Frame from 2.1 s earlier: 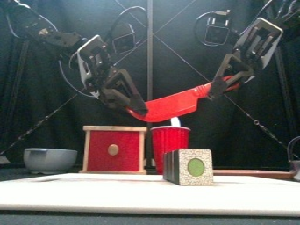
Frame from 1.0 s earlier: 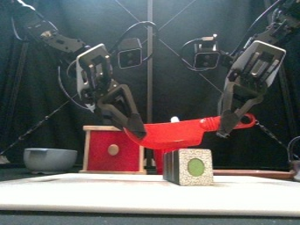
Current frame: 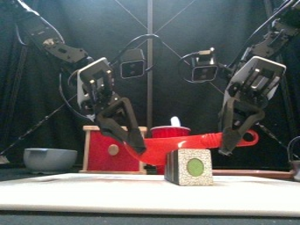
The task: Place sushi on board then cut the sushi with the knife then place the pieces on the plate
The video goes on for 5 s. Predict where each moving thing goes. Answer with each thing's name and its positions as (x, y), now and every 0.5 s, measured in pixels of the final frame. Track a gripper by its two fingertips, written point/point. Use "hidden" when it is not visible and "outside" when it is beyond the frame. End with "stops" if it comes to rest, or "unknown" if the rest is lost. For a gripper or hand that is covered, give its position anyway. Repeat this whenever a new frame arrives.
red plastic knife: (187, 148) (191, 159) (190, 160) (191, 132) (195, 130) (196, 135) (196, 138) (196, 146) (197, 160) (196, 155) (197, 143)
robot's left gripper: (128, 148)/(127, 144) (130, 155)/(130, 153) (134, 155)/(134, 153) (138, 129)/(138, 125) (136, 127)/(136, 122) (136, 131)/(135, 126) (135, 137)/(134, 132) (134, 142)/(134, 137) (133, 154)/(132, 151) (135, 155)/(134, 152) (140, 131)/(139, 127)
robot's right gripper: (224, 147)/(223, 148) (229, 161)/(228, 161) (221, 161)/(220, 162) (221, 133)/(220, 134) (227, 129)/(226, 131) (229, 136)/(228, 137) (228, 138)/(227, 139) (230, 146)/(229, 147) (235, 160)/(234, 161) (231, 161)/(230, 162) (226, 136)/(225, 137)

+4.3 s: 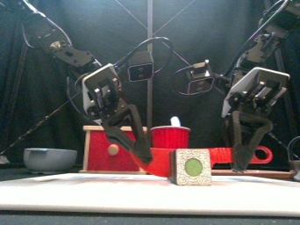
red plastic knife: (196, 161) (197, 148) (198, 135) (199, 130) (201, 134) (205, 135) (203, 133) (200, 132) (196, 130) (196, 130) (198, 138)
robot's left gripper: (134, 155)/(133, 152) (136, 149)/(135, 146) (139, 124)/(138, 118) (138, 127)/(137, 121) (138, 130)/(136, 124) (139, 135)/(137, 129) (138, 136)/(137, 130) (138, 136)/(137, 131) (138, 132)/(137, 126) (138, 132)/(137, 126) (136, 139)/(135, 133)
robot's right gripper: (232, 161)/(231, 162) (229, 153)/(228, 154) (229, 125)/(227, 126) (232, 128)/(230, 130) (234, 133)/(233, 135) (239, 141)/(237, 143) (234, 132)/(232, 133) (231, 124)/(229, 126) (230, 124)/(229, 126) (230, 124)/(229, 126) (232, 132)/(231, 133)

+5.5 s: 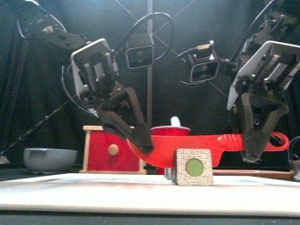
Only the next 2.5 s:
red plastic knife: (202, 149) (204, 155) (208, 136) (212, 118) (248, 103) (284, 110)
toy sushi piece with green centre: (193, 167) (194, 167) (197, 167) (200, 168) stops
robot's left gripper: (134, 146)/(133, 141) (131, 152)/(129, 147) (128, 156)/(127, 151) (138, 131)/(137, 121) (140, 105)/(137, 84) (140, 109)/(139, 94)
robot's right gripper: (241, 148)/(239, 150) (250, 154)/(248, 156) (261, 158)/(259, 159) (260, 132)/(258, 134) (278, 104)/(275, 107) outside

